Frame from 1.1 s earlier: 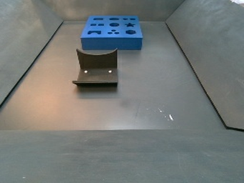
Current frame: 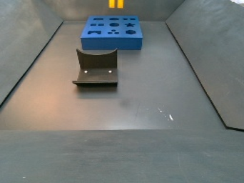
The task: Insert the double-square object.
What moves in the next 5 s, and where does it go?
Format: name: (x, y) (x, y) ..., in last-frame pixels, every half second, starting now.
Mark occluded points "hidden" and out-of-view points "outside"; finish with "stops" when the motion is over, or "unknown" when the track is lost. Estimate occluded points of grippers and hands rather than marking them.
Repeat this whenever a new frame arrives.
yellow two-pronged double-square peg: (116, 3) (111, 4) (108, 5) (104, 6) (99, 7) (95, 7) (93, 8) (94, 8) (95, 9) (98, 11) (99, 15)

